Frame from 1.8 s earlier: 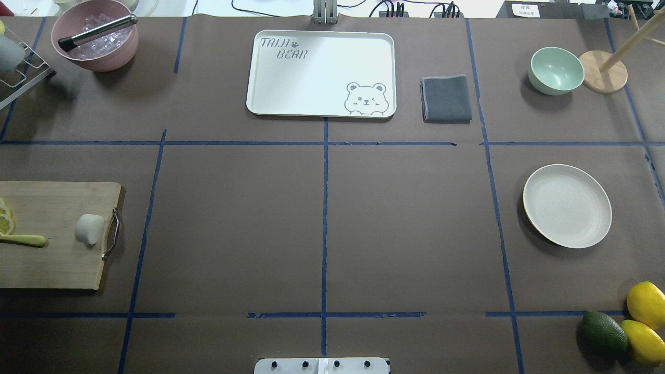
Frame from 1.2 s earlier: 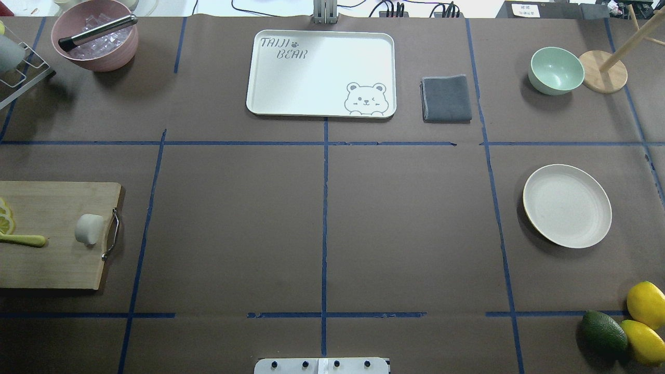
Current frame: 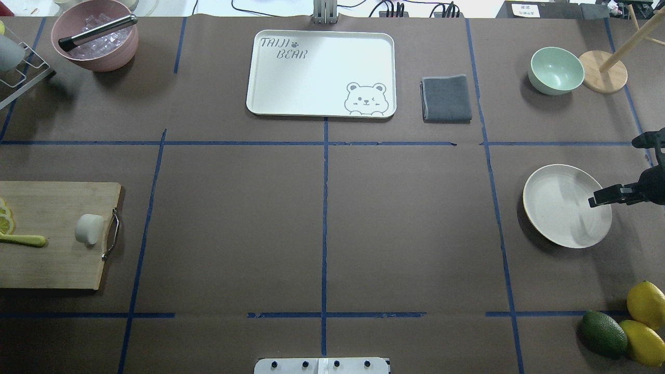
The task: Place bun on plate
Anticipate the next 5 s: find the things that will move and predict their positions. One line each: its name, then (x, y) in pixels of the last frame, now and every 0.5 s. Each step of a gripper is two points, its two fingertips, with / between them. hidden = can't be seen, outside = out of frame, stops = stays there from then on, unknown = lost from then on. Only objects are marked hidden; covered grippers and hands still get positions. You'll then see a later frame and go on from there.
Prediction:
round white plate: (567, 206) (567, 206) (543, 197) (494, 187) (378, 180) (341, 192) (319, 198) stops
robot's right gripper: (593, 201)/(627, 198) (593, 206)/(616, 205) (590, 198)/(592, 198) (514, 169)/(515, 169) (413, 174)/(414, 174) (363, 192)/(364, 192) (346, 195)/(361, 196) (358, 172)/(396, 177) (443, 153)/(485, 149) (566, 133)/(607, 122) outside

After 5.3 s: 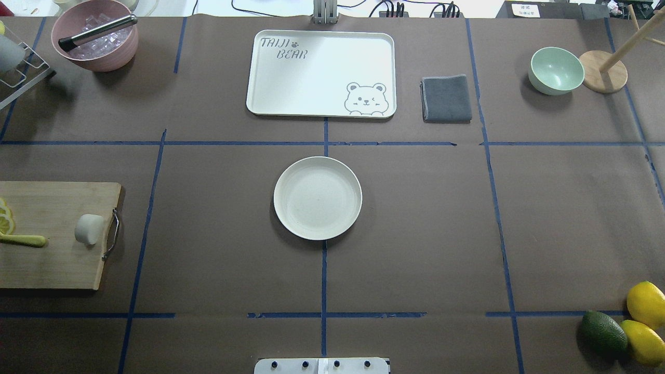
white bun: (90, 229) (90, 229) (90, 229) (90, 229) (90, 229) (90, 229) (132, 217) (189, 200) (258, 194) (307, 194) (317, 198)
robot's left gripper: outside outside outside/(5, 160) (37, 193)/(75, 199) (65, 219)/(101, 226) (80, 225)/(100, 229) (95, 221)/(105, 223) (169, 197)/(180, 197) (274, 191)/(285, 190) (312, 198)/(323, 197) (307, 203)/(333, 199)

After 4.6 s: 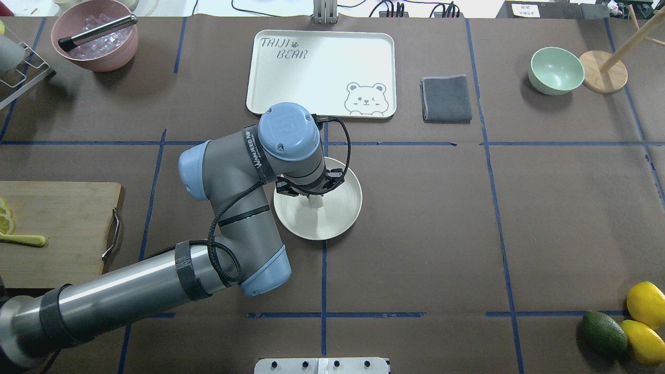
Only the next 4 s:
robot's left gripper: (313, 200)/(325, 198) (305, 202)/(336, 198) (270, 188)/(311, 189) (136, 160)/(177, 172) outside outside outside stops

